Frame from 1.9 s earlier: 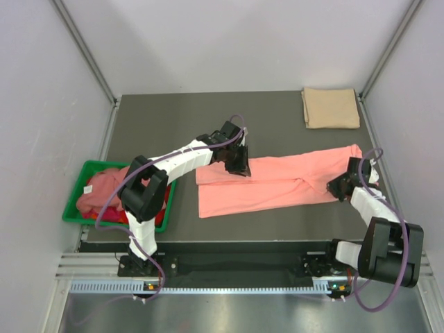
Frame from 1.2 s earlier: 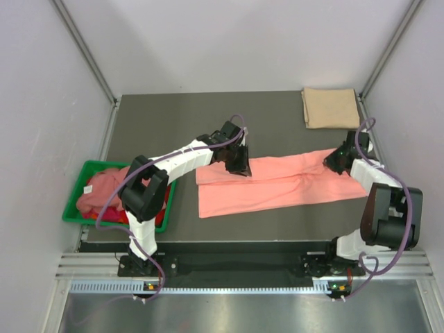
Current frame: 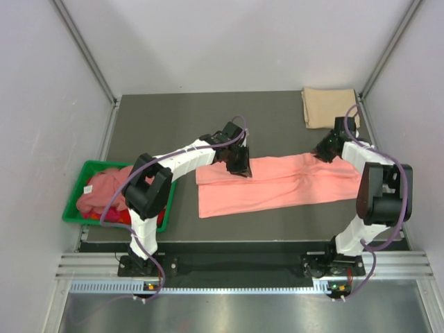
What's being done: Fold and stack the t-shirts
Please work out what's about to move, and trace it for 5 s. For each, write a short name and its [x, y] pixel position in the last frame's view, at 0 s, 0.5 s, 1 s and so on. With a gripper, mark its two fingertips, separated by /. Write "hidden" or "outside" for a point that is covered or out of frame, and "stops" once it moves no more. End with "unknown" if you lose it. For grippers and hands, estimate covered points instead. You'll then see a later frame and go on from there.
robot's left gripper: [248, 176]/[251, 176] [249, 177]/[252, 177] [244, 182]/[246, 182] [237, 171]/[240, 171] [220, 158]/[223, 158] [215, 162]/[218, 161] [214, 162]/[217, 161] [214, 162]/[217, 161] [218, 156]/[222, 155] [209, 184]/[212, 183] [196, 199]/[199, 198]
robot's right gripper: [312, 152]/[315, 155] [317, 135]/[321, 138] [321, 170]/[322, 170] [335, 159]/[339, 161] [352, 142]/[356, 144] [352, 146]/[355, 147] [359, 148]/[361, 150] [360, 145]/[360, 145] [362, 141]/[368, 147] [347, 146]/[353, 152] [324, 158]/[330, 163]

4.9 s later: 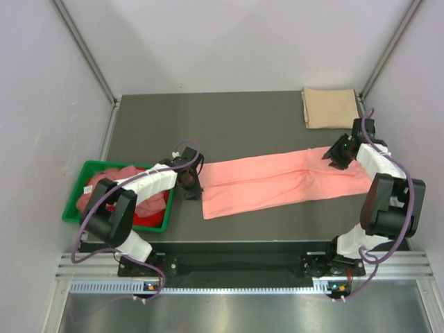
salmon pink t-shirt: [286, 180] [285, 180] [284, 180] [284, 180] [280, 181] [265, 183] [251, 185] [237, 177] [233, 170] stops
robot's left gripper: [197, 198]/[200, 197] [209, 160]/[216, 159] [196, 166]/[205, 167] [201, 166]/[202, 166] [199, 170]/[199, 170] [190, 183]/[190, 183] [183, 197]/[183, 197] [182, 212]/[182, 212] [179, 211]/[185, 210] [205, 191]/[210, 191] [236, 211]/[241, 213]
robot's right gripper: [323, 159]/[329, 164] [332, 148]/[337, 153] [329, 144]/[334, 149] [329, 144]/[333, 149] [328, 143]/[331, 146] [314, 141]/[314, 141] [277, 131]/[277, 131] [240, 117]/[240, 117] [233, 108]/[235, 109] [247, 99]/[255, 104] [280, 109]/[286, 113]

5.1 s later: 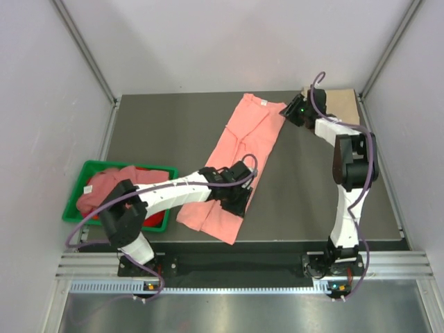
salmon pink t-shirt: [232, 169] [232, 169] [233, 169] [245, 167] [255, 165] [255, 165] [255, 165] [255, 165] [255, 165] [257, 166] [257, 162]
robot's left gripper: [238, 215]/[243, 217] [239, 223]/[245, 226] [239, 223]/[241, 224] [259, 221]/[259, 221] [286, 216]/[289, 217] [222, 185]/[227, 186] [205, 214]/[209, 214] [207, 219]/[211, 219] [207, 223]/[211, 223] [217, 229]/[217, 229] [222, 231]/[222, 231]
robot's right gripper: [281, 113]/[286, 117] [284, 114]/[288, 117] [285, 109]/[286, 109] [287, 102]/[287, 102] [306, 102]/[311, 108] [297, 146]/[306, 151] [272, 213]/[281, 216] [267, 228]/[275, 231] [271, 232]/[272, 232] [275, 231]/[275, 231] [282, 230]/[282, 230]

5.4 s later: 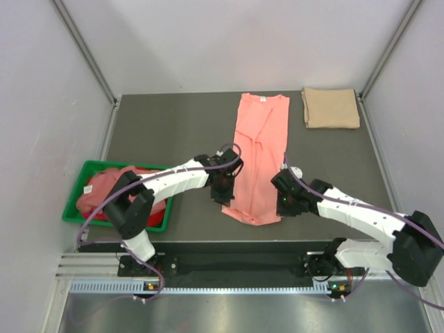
salmon pink t-shirt: [258, 160] [259, 152] [259, 144] [259, 140] [259, 139] [259, 139] [260, 138] [260, 137] [260, 138] [259, 147] [264, 162]
robot's left gripper: [229, 205]/[229, 205] [234, 168]/[234, 168] [235, 148]/[235, 148] [236, 138]/[236, 138] [232, 135]/[234, 135] [238, 143]/[238, 143] [239, 136]/[239, 136] [229, 141]/[233, 141] [226, 169]/[231, 169] [227, 183]/[227, 183] [220, 208]/[223, 208]
robot's right gripper: [279, 212]/[279, 212] [278, 178]/[278, 178] [278, 152]/[278, 152] [281, 147]/[281, 147] [284, 142]/[289, 143] [278, 148]/[280, 148] [284, 143]/[285, 143] [285, 155]/[290, 156] [280, 174]/[284, 176] [285, 188]/[285, 188] [294, 206]/[297, 207]

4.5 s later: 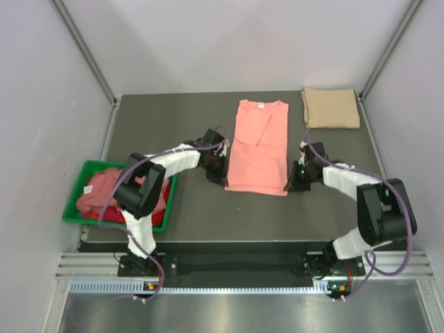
salmon pink t-shirt: [259, 148] [264, 162] [264, 162] [264, 162] [264, 162] [264, 162] [264, 162] [264, 163] [267, 164] [268, 156] [265, 147]
robot's left gripper: [227, 185]/[227, 185] [221, 206]/[224, 206] [244, 165]/[246, 165] [238, 163]/[241, 163] [227, 181]/[233, 181] [228, 206]/[234, 205] [230, 208]/[235, 207] [234, 208]/[234, 208] [238, 210]/[238, 210] [238, 164]/[238, 164] [235, 124]/[235, 124]
robot's right gripper: [286, 189]/[286, 189] [295, 206]/[298, 207] [287, 169]/[287, 170] [291, 168]/[291, 168] [293, 182]/[302, 186] [292, 210]/[300, 214] [290, 208]/[296, 211] [296, 209]/[296, 209] [306, 204]/[306, 204] [306, 169]/[306, 169] [290, 119]/[290, 119]

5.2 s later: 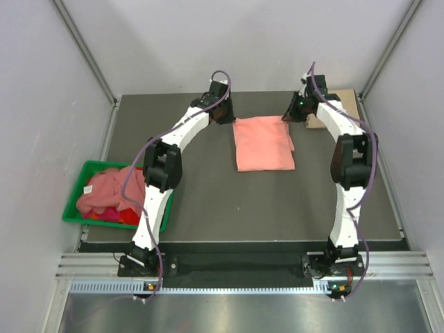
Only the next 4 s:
salmon pink t-shirt: [264, 144] [263, 144] [263, 145] [263, 148] [264, 154] stops
robot's left gripper: [233, 121]/[233, 121] [232, 122]/[233, 121] [228, 135]/[229, 135] [235, 148]/[236, 149] [279, 157]/[282, 158] [277, 163]/[282, 164] [282, 161]/[287, 163] [285, 163]/[285, 163] [285, 165]/[285, 165]
robot's right gripper: [283, 119]/[283, 119] [288, 119]/[294, 122] [290, 139]/[295, 141] [289, 161]/[290, 161] [287, 170]/[290, 172] [288, 169]/[290, 170] [287, 169]/[289, 170] [287, 170]/[287, 170] [286, 174]/[286, 174]

